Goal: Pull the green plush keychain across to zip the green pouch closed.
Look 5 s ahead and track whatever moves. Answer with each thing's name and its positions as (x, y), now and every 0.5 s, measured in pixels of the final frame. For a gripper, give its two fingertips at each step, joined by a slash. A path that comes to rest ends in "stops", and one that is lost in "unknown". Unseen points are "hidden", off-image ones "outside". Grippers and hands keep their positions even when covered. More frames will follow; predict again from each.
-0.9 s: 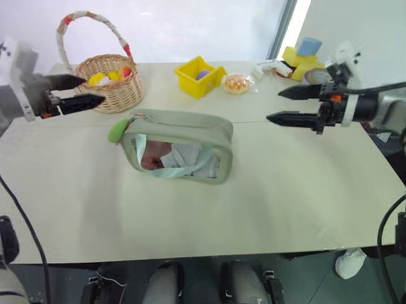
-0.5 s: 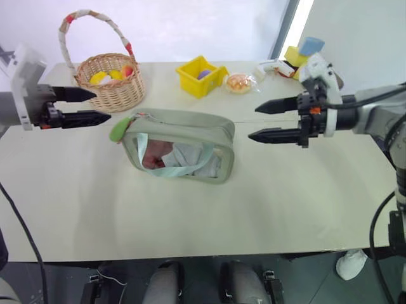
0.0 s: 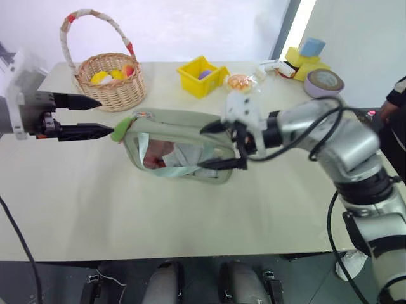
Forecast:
green pouch with clear window: (178, 146) (179, 139) (181, 132) (176, 130) (176, 130) (178, 132) (178, 132) (176, 131) stops
green plush keychain: (121, 129) (124, 123) (127, 117) (122, 117) (122, 117) (124, 119) (124, 118) (156, 99) (158, 107) stops
left gripper: (103, 105)/(115, 130) (101, 105)/(114, 130) (100, 105)/(114, 130) (104, 105)/(117, 130) (88, 108)/(104, 131) (107, 119)/(124, 136) (122, 118)/(124, 121) (154, 98)/(157, 100) (144, 90)/(157, 116) (121, 115)/(133, 136) (129, 122)/(132, 125)
right gripper: (199, 132)/(197, 165) (203, 128)/(200, 150) (208, 123)/(204, 135) (206, 122)/(201, 130) (221, 103)/(219, 128) (213, 124)/(209, 131) (212, 123)/(209, 131) (209, 122)/(205, 129) (207, 121)/(204, 128) stops

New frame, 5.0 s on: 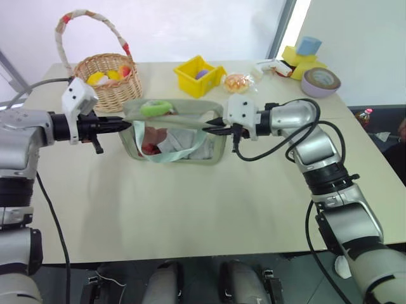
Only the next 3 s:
green plush keychain: (157, 109) (157, 109) (158, 109) (190, 90) (252, 88) (239, 134) (243, 127)
left gripper: (129, 122)/(132, 125) (128, 123)/(131, 126) (129, 124)/(132, 127) (130, 125)/(133, 127) (133, 125)/(135, 128) (135, 127)/(138, 129) (134, 129)/(137, 131)
right gripper: (205, 122)/(202, 129) (199, 87)/(194, 113) (170, 101)/(167, 113) (190, 88)/(188, 94) (252, 86)/(249, 91) (235, 133)/(233, 138) (244, 126)/(241, 131)

